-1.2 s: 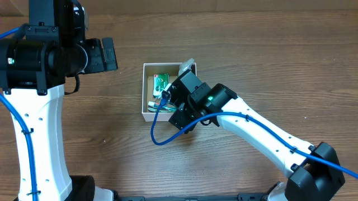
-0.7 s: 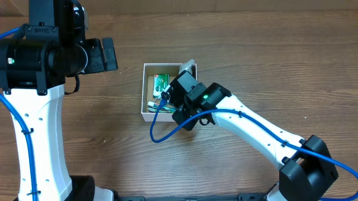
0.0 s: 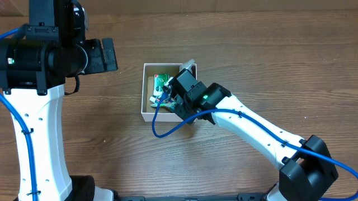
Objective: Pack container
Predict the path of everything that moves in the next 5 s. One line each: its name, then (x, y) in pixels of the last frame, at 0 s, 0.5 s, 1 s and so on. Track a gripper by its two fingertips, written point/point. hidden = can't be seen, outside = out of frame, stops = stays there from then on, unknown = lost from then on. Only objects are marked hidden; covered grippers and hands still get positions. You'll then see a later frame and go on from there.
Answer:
robot's left gripper: (75, 63)/(113, 57) (75, 63)/(113, 57) (78, 59)/(115, 53) (93, 62)/(124, 58) (103, 71)/(140, 73) (95, 129)/(130, 134) (92, 135)/(127, 139) (92, 139)/(127, 143) stops
robot's right gripper: (182, 109)/(190, 100) (180, 100)/(200, 84) (249, 59)/(277, 64) (264, 68)/(291, 77) (260, 87)/(292, 93) (245, 120)/(273, 128) (240, 124)/(267, 132) (241, 126)/(268, 135) (251, 106)/(278, 109) (258, 111)/(289, 111) (259, 112)/(291, 112)

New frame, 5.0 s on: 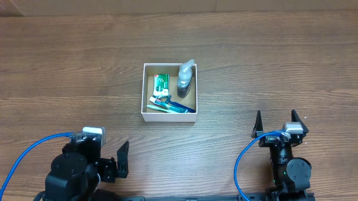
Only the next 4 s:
robot's left gripper: (92, 140)/(127, 143) (92, 140)/(127, 143) (85, 136)/(120, 134) (89, 109)/(123, 112) (95, 117)/(126, 120) stops

